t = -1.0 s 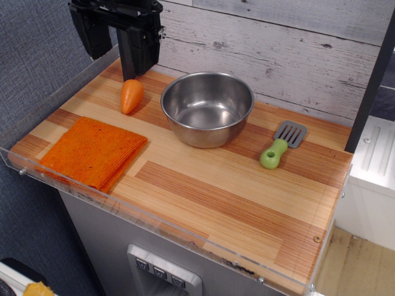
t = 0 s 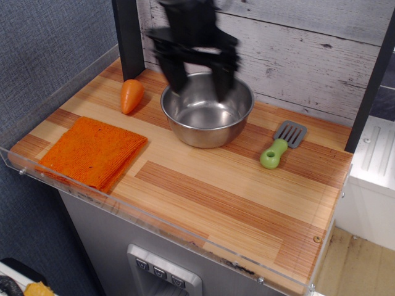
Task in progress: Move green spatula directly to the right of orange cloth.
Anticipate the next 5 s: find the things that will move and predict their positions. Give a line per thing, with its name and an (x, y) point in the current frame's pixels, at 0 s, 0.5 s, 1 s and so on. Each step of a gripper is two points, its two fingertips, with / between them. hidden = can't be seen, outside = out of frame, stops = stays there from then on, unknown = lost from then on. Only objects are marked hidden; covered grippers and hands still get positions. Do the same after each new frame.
green-handled spatula: (283, 144) (283, 144) (283, 144) (283, 144) (283, 144) (283, 144) (278, 142) (271, 70) (215, 57) (187, 144) (188, 172)
steel bowl: (207, 109) (207, 109) (207, 109) (207, 109) (207, 109) (208, 100) (204, 101) (195, 101) stops
black robot gripper: (179, 90)/(222, 100) (221, 112)/(262, 127) (251, 137)/(290, 158) (252, 140)/(290, 162) (251, 141)/(289, 163) (259, 152)/(289, 169) (259, 154)/(277, 165) (252, 84)/(274, 92) (195, 73)/(218, 85) (167, 159)/(187, 170) (167, 184)/(185, 195)

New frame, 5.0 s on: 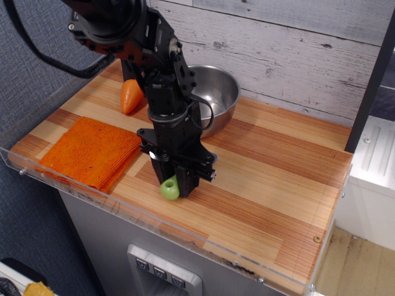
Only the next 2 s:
black robot gripper: (167, 184)/(185, 195) (159, 177)/(186, 194) (151, 170)/(186, 193) (143, 127)/(181, 146) (135, 84)/(176, 99)

